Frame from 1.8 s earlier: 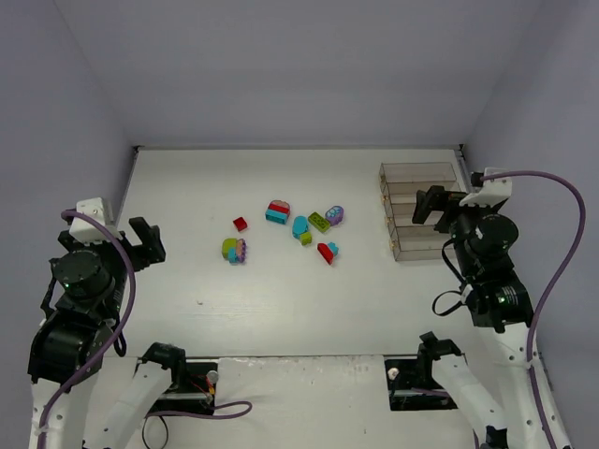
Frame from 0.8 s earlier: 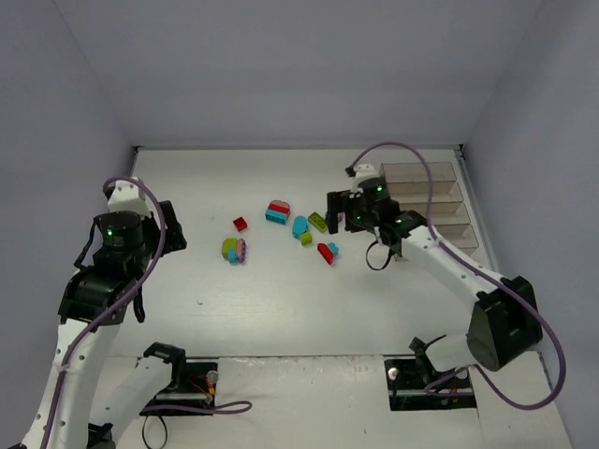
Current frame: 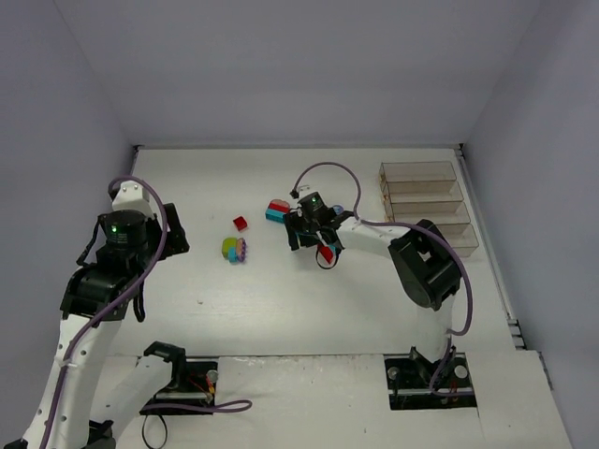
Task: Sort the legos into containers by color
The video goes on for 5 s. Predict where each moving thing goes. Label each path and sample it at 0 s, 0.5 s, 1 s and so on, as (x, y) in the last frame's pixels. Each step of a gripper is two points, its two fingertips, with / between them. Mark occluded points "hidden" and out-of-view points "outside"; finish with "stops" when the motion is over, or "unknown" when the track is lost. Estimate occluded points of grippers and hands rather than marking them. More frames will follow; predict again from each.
robot's left gripper: (144, 239)/(181, 231) (143, 240)/(181, 232) (146, 242)/(184, 236) (163, 243)/(200, 239) (167, 241)/(202, 234) (169, 241)/(204, 234) (171, 238)/(206, 232) (172, 238)/(207, 233) (167, 242)/(203, 237) (166, 247)/(202, 242) (166, 247)/(202, 242)
robot's right gripper: (291, 243)/(310, 237) (299, 239)/(309, 236) (329, 194)/(340, 192) (388, 176)/(399, 176) (397, 169)/(407, 169) (390, 170)/(408, 169) (366, 163)/(384, 160) (314, 216)/(326, 209) (311, 226)/(323, 217) (317, 222)/(323, 218) (318, 217)/(324, 214)

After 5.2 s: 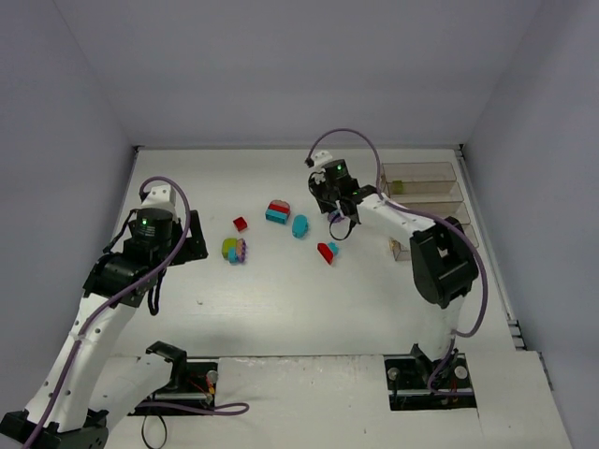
blue oval brick: (299, 226) (299, 226) (299, 226) (299, 226) (299, 226) (299, 226) (299, 226) (299, 226) hidden hidden (420, 193)
robot's right gripper: (321, 202)/(327, 199) (407, 165)/(414, 168) (418, 168)/(423, 173) (418, 165)/(424, 173) (411, 164)/(420, 175) (331, 171)/(355, 172) (295, 217)/(320, 218) (292, 227)/(307, 228) (324, 205)/(338, 209) (414, 189)/(424, 200) (422, 189)/(430, 201)

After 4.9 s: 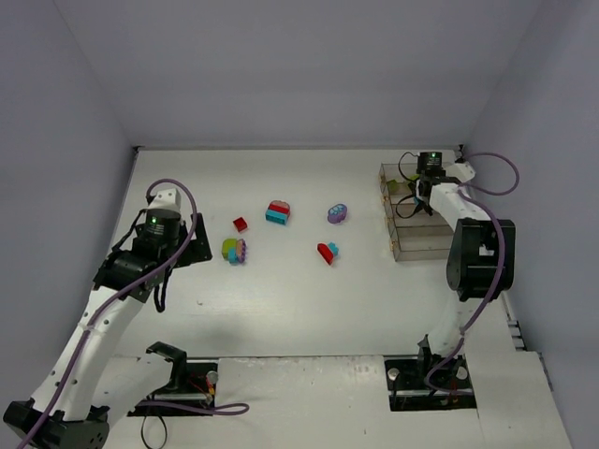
purple oval brick: (337, 213) (337, 213) (337, 213) (337, 213) (337, 213) (333, 214) (379, 194) (409, 206) (422, 215) (416, 218) (417, 217)
robot's left gripper: (171, 252)/(206, 245) (174, 252)/(208, 245) (174, 251)/(209, 245) (175, 251)/(209, 244) (172, 251)/(206, 244) (170, 253)/(205, 246) (171, 252)/(206, 245) (174, 250)/(209, 243) (174, 251)/(208, 245) (178, 252)/(212, 246) (195, 239)/(227, 235)
robot's right gripper: (420, 191)/(428, 203) (422, 185)/(429, 197) (417, 182)/(429, 199) (379, 177)/(400, 188) (336, 196)/(358, 205) (328, 208)/(340, 214) (364, 189)/(377, 197) (425, 205)/(434, 217) (425, 207)/(434, 219) (421, 204)/(434, 222) (414, 188)/(431, 201)

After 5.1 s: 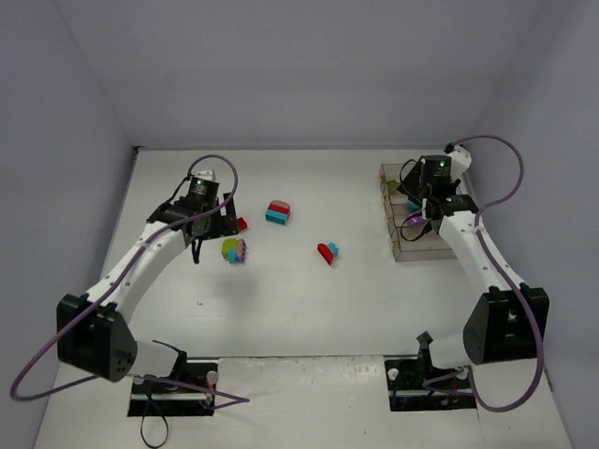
small red square brick: (240, 224) (240, 224) (239, 224) (238, 227) hidden (287, 217) (291, 218) (295, 220) (297, 219) (360, 214) hidden
robot's left gripper: (200, 234)/(232, 229) (224, 226)/(248, 218) (228, 232)/(244, 225) (233, 229)/(242, 227) (256, 206)/(264, 209) (282, 215)/(288, 223) (287, 216)/(292, 225) (290, 219)/(295, 227) (290, 218)/(295, 226) (261, 215)/(286, 231) (216, 236)/(246, 236)
robot's right gripper: (407, 185)/(425, 196) (390, 208)/(409, 218) (389, 209)/(409, 219) (386, 211)/(404, 219) (349, 193)/(364, 197) (302, 202)/(315, 203) (290, 212)/(301, 212) (288, 219)/(298, 219) (293, 221)/(298, 221) (352, 213)/(359, 216) (425, 231)/(432, 236)

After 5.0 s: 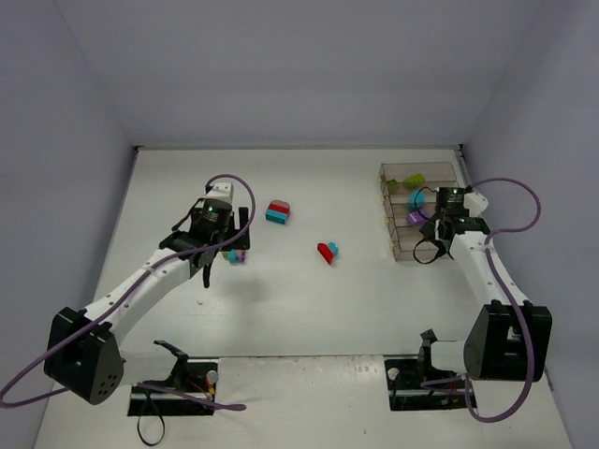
long red rounded brick: (325, 254) (325, 254) (325, 254) (325, 254) hidden hidden hidden hidden hidden (314, 238) (312, 237)
small blue brick: (333, 249) (333, 249) (333, 249) (333, 249) (333, 249) (333, 249) (333, 249) hidden hidden (322, 234) (321, 233)
robot's left gripper: (215, 236)/(245, 236) (217, 240)/(247, 240) (228, 243)/(257, 243) (285, 240)/(308, 253) (315, 242)/(330, 262) (317, 245)/(333, 265) (319, 243)/(334, 263) (322, 247)/(332, 262) (310, 249)/(321, 263) (311, 234)/(322, 249) (310, 232)/(322, 247)
robot's right gripper: (428, 233)/(434, 238) (430, 241)/(436, 247) (425, 229)/(443, 244) (404, 214)/(421, 224) (388, 217)/(406, 225) (386, 222)/(403, 229) (384, 226)/(401, 233) (382, 225)/(399, 232) (359, 228)/(373, 233) (320, 223)/(336, 227) (314, 231)/(325, 233)

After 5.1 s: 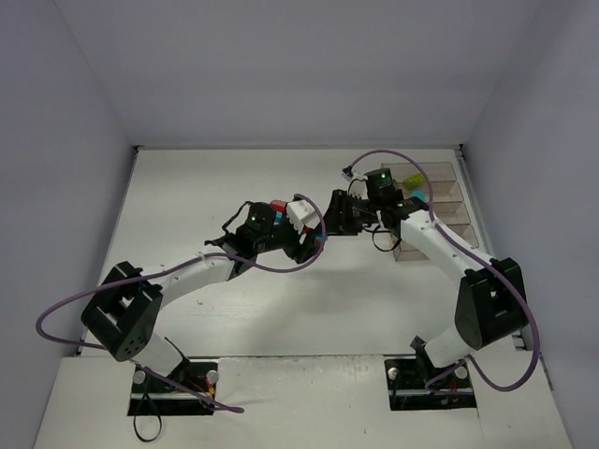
long red rounded brick: (312, 237) (312, 237) (304, 243) (300, 241) (294, 241) (294, 242) (299, 238) (312, 225) (317, 223) (338, 223) (394, 223)
small blue brick: (321, 233) (321, 233) (341, 223) (382, 208) (406, 198) (403, 197) (402, 198) hidden hidden hidden (402, 198)
robot's left gripper: (310, 232)/(321, 247) (309, 231)/(321, 246) (300, 240)/(312, 254) (297, 239)/(310, 252) (290, 241)/(303, 255) (289, 241)/(302, 256) (296, 231)/(308, 248) (309, 216)/(320, 233) (314, 216)/(324, 233) (303, 215)/(322, 238) (250, 224)/(281, 232)
robot's right gripper: (315, 231)/(324, 233) (317, 230)/(325, 231) (337, 216)/(345, 218) (397, 201)/(407, 207) (407, 188)/(416, 194) (395, 188)/(413, 199) (374, 169)/(396, 178) (312, 221)/(331, 221) (312, 224)/(321, 224) (323, 221)/(331, 222) (406, 220)/(414, 228)

